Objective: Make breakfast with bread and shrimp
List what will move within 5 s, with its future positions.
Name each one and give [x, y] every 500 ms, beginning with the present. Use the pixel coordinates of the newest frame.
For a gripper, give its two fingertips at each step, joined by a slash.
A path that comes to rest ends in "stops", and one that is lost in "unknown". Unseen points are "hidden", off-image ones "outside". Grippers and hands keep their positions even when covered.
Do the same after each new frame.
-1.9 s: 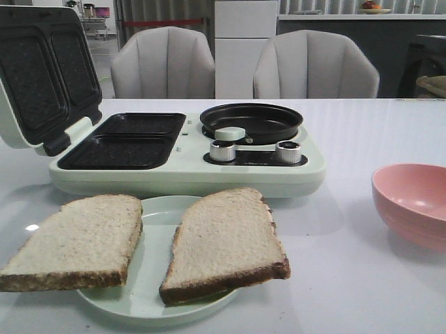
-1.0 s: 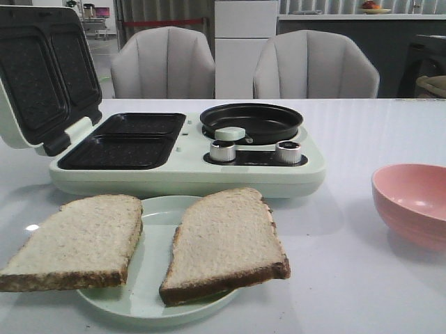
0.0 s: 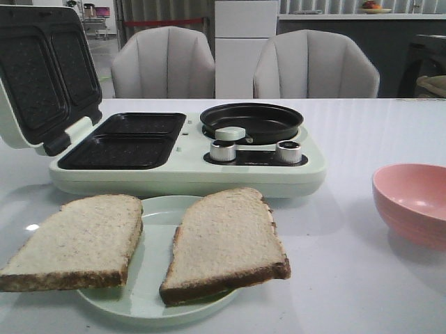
bread slice: [77, 242] [77, 242] [77, 242] [77, 242] [77, 242] [77, 242] [79, 239] [80, 236] [82, 232] [84, 224] [105, 126]
robot's left gripper: outside outside outside outside outside [19, 234]/[2, 313] [51, 223]/[41, 277] [51, 223]/[42, 274] [53, 237]/[44, 283] [44, 240]/[41, 258] [17, 72]/[19, 89]

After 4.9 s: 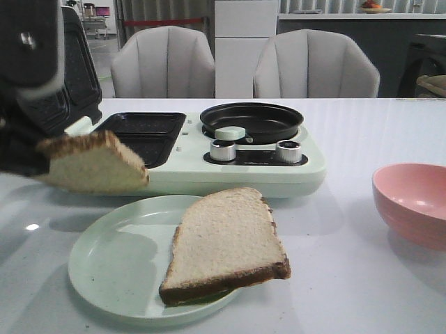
bread slice: [91, 163] [141, 27] [151, 69] [156, 106] [156, 119] stops
robot's left gripper: [18, 141]/[19, 159] outside [121, 33]/[122, 44] [138, 68]/[141, 88] [108, 49]/[120, 87] outside outside outside stops
robot's right gripper: outside outside outside outside outside outside outside outside outside [309, 204]/[363, 219] [249, 217]/[295, 232]

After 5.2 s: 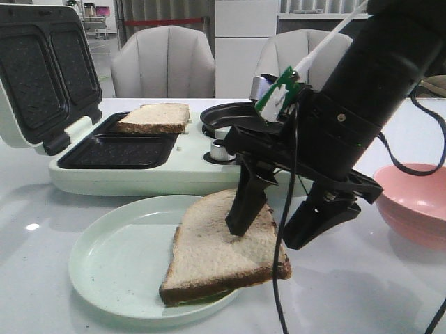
bread slice: [224, 246] [223, 246] [187, 202] [150, 157] [114, 114] [117, 125] [120, 136] stops
robot's right gripper: [242, 223]/[287, 237] [254, 229]/[273, 235] [248, 145]/[268, 153] [173, 52]/[191, 63] [145, 102]/[160, 110] [151, 91]/[184, 109] outside outside outside stops

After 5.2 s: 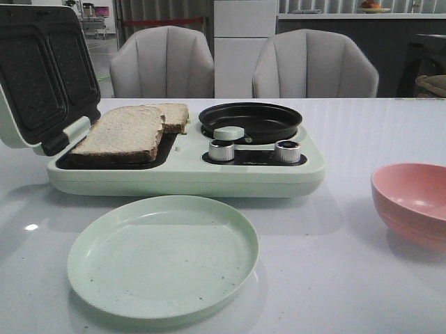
mint green sandwich maker lid: [42, 78] [42, 78] [42, 78] [62, 75] [121, 118] stops
robot's left gripper: outside outside outside [7, 39]/[15, 34] [66, 1]/outside outside outside stops

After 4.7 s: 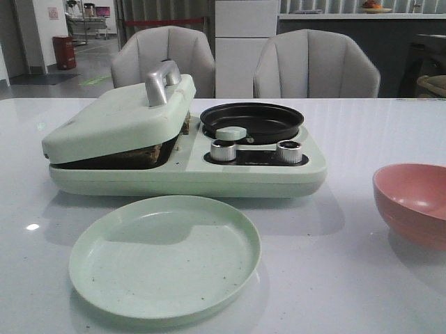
pink bowl: [424, 205] [424, 205] [423, 206] [411, 192] [346, 111] [289, 51] [270, 35] [276, 11] [267, 48] [268, 38] [274, 18]
orange shrimp: hidden hidden hidden hidden hidden [274, 79] [261, 67] [264, 40] [258, 79] [243, 118] [236, 126]
orange shrimp: hidden hidden hidden hidden hidden [293, 79] [277, 68] [283, 39] [275, 79] [260, 72] [262, 50]
robot's right gripper: outside outside outside outside [377, 85]/[392, 83] [316, 14]/[328, 4] outside outside [278, 18]/[283, 4] [278, 7]/outside outside

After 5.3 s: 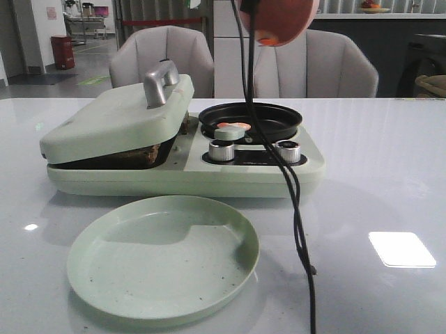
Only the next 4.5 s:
pink bowl: [277, 7] [276, 15] [275, 24] [274, 21] [294, 15] [345, 46] [426, 158] [417, 200] [420, 202] [420, 202]
orange shrimp: [266, 38] [267, 49] [266, 59] [257, 96] [244, 122] [232, 129] stops

